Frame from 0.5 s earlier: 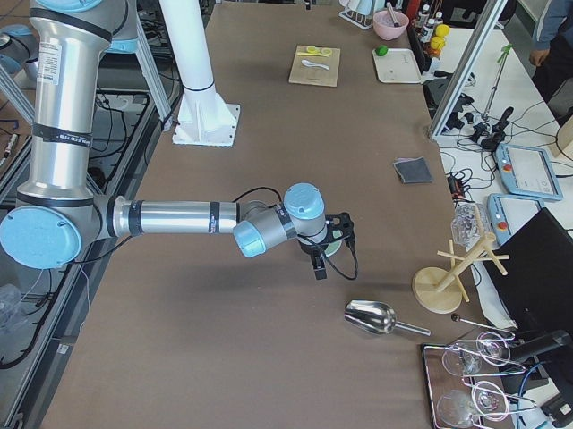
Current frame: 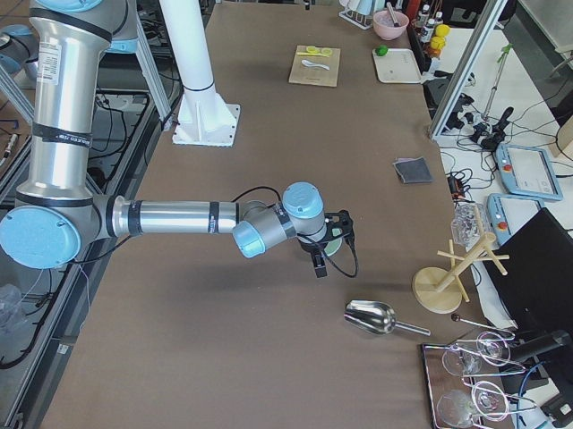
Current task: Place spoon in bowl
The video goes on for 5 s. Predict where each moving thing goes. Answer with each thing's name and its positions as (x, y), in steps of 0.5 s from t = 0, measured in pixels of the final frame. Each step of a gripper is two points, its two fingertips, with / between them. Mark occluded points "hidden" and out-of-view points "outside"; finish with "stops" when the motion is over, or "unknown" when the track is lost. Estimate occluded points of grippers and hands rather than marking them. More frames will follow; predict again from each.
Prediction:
light green bowl: (322, 240) (322, 240) (322, 240) (322, 240) (322, 240) (322, 240) (322, 240) (322, 240) (318, 217) (311, 182) (298, 142)
left gripper: (321, 277)/(322, 272) (320, 276)/(322, 271) (319, 275)/(322, 270) (325, 275)/(327, 269) (330, 275)/(332, 269) (332, 273)/(334, 267) (328, 270)/(330, 264) (324, 267)/(326, 260) (319, 240)/(321, 235) (314, 203)/(316, 198) (297, 157)/(299, 154)
right gripper: outside outside outside outside outside outside outside outside outside (323, 32)/(323, 30) (321, 51)/(322, 48)

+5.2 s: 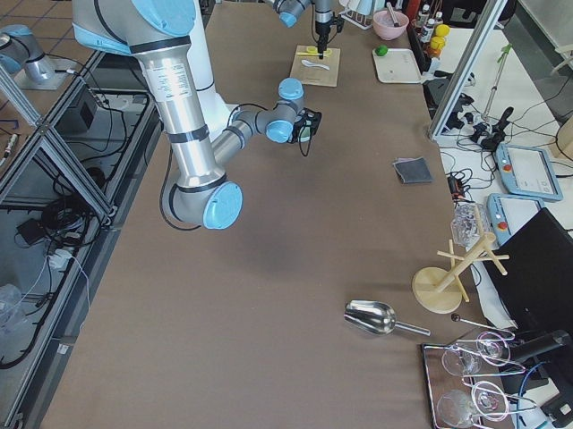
white spoon: (314, 64) (314, 64) (314, 64) (311, 71) (306, 84) (300, 96) (299, 104) (300, 111) (300, 118) stops
left gripper: (290, 142)/(293, 139) (287, 137)/(291, 135) (283, 133)/(288, 130) (287, 137)/(292, 135) (295, 148)/(300, 148) (304, 160)/(308, 161) (308, 177)/(313, 177) (312, 194)/(316, 195) (316, 212)/(320, 213) (322, 244)/(326, 243) (323, 266)/(328, 265)
right gripper: (321, 59)/(321, 56) (320, 62)/(320, 60) (319, 66)/(319, 63) (316, 74)/(316, 71) (311, 85)/(311, 83) (305, 97)/(305, 95) (309, 89)/(309, 86) (315, 76)/(315, 73) (321, 64)/(321, 61) (317, 36)/(318, 33) outside

